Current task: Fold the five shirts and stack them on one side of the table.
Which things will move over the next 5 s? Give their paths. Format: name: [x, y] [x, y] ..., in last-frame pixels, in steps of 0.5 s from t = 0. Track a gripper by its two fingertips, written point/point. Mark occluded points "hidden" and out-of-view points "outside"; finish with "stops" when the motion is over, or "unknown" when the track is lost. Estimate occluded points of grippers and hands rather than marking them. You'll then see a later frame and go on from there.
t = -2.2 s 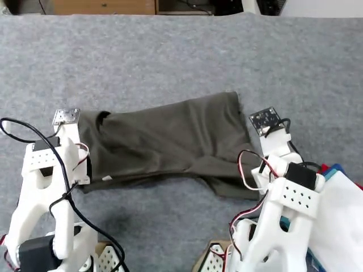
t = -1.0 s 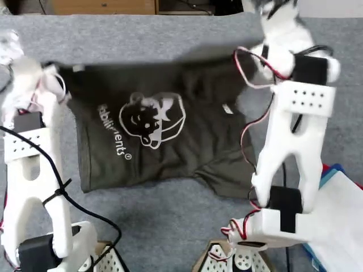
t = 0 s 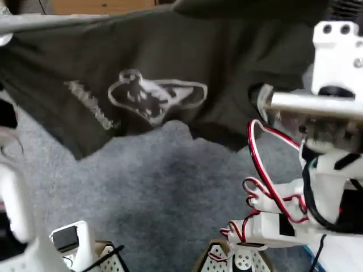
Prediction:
dark olive T-shirt: [163, 68] [162, 78] [161, 89] [162, 91] [162, 91] [165, 95] [170, 108] [172, 118] [173, 121] [173, 122] [173, 126]
left gripper: [0, 37]/[3, 35] [2, 46]/[7, 44] [5, 54]/[11, 52] [26, 58]/[34, 56] [45, 47]/[51, 46] [59, 48]/[64, 47] [75, 85]/[80, 83] [82, 114]/[87, 113] [86, 125]/[90, 124] [90, 133]/[95, 132] [83, 142]/[87, 141]
right gripper: [337, 2]/[346, 1] [310, 3]/[318, 2] [282, 5]/[289, 3] [258, 6]/[265, 4] [246, 6]/[252, 4] [241, 8]/[246, 6] [240, 29]/[245, 27] [240, 51]/[245, 49] [241, 65]/[245, 62] [239, 80]/[244, 78] [247, 106]/[252, 104]

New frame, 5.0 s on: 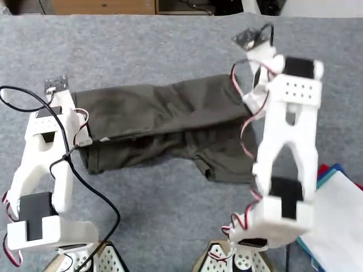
dark olive T-shirt: [173, 126] [173, 127] [173, 128] [173, 129] [172, 130] [170, 130] [170, 130] [170, 130] [171, 133] [172, 136] [174, 139]
left gripper: [83, 142]/[87, 141] [87, 148]/[91, 146] [91, 153]/[95, 152] [95, 158]/[99, 157] [92, 163]/[97, 161] [78, 152]/[88, 149] [65, 121]/[74, 116] [78, 121]/[83, 118] stops
right gripper: [247, 106]/[252, 104] [250, 122]/[255, 120] [253, 138]/[258, 136] [256, 154]/[260, 152] [262, 161]/[267, 158] [247, 152]/[256, 146] [222, 128]/[231, 123] [197, 129]/[201, 126] [200, 141]/[204, 138] [203, 154]/[207, 151] [206, 166]/[210, 163]

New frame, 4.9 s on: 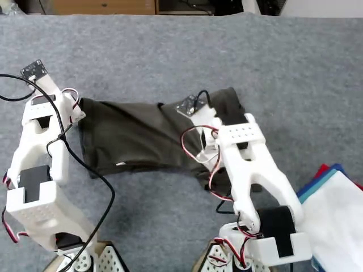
left gripper: [78, 120]/[83, 117] [78, 120]/[83, 116] [78, 119]/[83, 116] [77, 115]/[82, 112] [78, 103]/[84, 100] [100, 112]/[104, 109] [85, 116]/[90, 114] [87, 117]/[92, 115] [93, 120]/[99, 118] [102, 143]/[107, 141] [102, 152]/[107, 150]
right gripper: [205, 164]/[210, 161] [206, 174]/[211, 171] [209, 172]/[213, 169] [215, 125]/[220, 123] [214, 96]/[218, 94] [223, 96]/[227, 95] [231, 95]/[235, 93] [233, 88]/[237, 87] [237, 77]/[242, 75] [233, 95]/[238, 93] [238, 101]/[243, 99]

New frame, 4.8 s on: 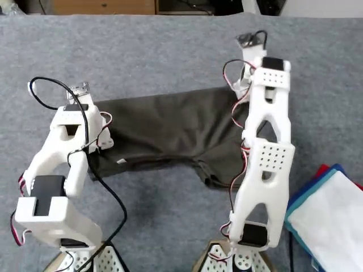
left gripper: [103, 150]/[108, 148] [100, 154]/[105, 153] [98, 148]/[103, 147] [107, 156]/[112, 155] [100, 180]/[105, 180] [98, 145]/[103, 143] [95, 117]/[100, 115] [90, 120]/[95, 117] [86, 121]/[91, 119] [82, 120]/[87, 118] [82, 123]/[87, 121]
right gripper: [238, 101]/[243, 99] [238, 101]/[243, 99] [238, 101]/[243, 99] [238, 101]/[243, 99] [238, 101]/[243, 99] [240, 95]/[245, 94] [242, 90]/[247, 89] [242, 97]/[246, 95] [235, 124]/[240, 122] [238, 138]/[243, 136] [236, 127]/[241, 125]

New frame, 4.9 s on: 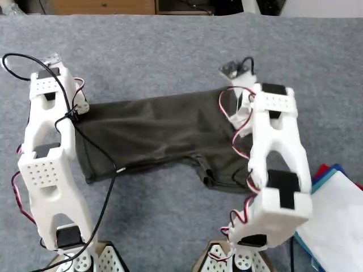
left gripper: [81, 118]/[86, 116] [86, 141]/[91, 139] [90, 157]/[95, 156] [88, 159]/[93, 158] [86, 150]/[91, 148] [73, 132]/[78, 129] [67, 129]/[72, 125] [64, 127]/[69, 123] stops
right gripper: [237, 130]/[241, 128] [235, 118]/[239, 116] [234, 109]/[239, 107] [235, 106]/[240, 104] [240, 99]/[244, 96] [238, 152]/[244, 149] [228, 180]/[233, 169] [221, 197]/[225, 181] [220, 197]/[224, 182] [219, 193]/[223, 181] [219, 187]/[222, 180]

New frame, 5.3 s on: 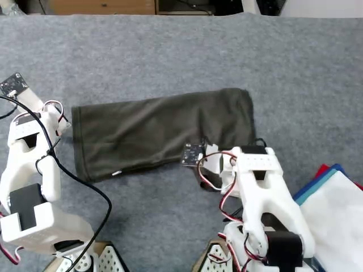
dark olive T-shirt: [170, 136] [167, 133] [163, 130] stops
left gripper: [65, 127]/[70, 123] [65, 127]/[70, 123] [65, 127]/[70, 123] [65, 127]/[70, 123] [65, 127]/[70, 123] [65, 127]/[70, 123] [66, 127]/[71, 123] [66, 127]/[71, 123] [66, 127]/[71, 123] [70, 128]/[76, 124] [72, 125]/[78, 121]
right gripper: [219, 185]/[222, 182] [221, 149]/[224, 146] [210, 119]/[213, 116] [203, 113]/[206, 108] [213, 110]/[217, 100] [206, 115]/[210, 106] [195, 122]/[200, 116] [184, 129]/[189, 125] [183, 124]/[187, 121] [180, 120]/[184, 117] [182, 101]/[188, 97]

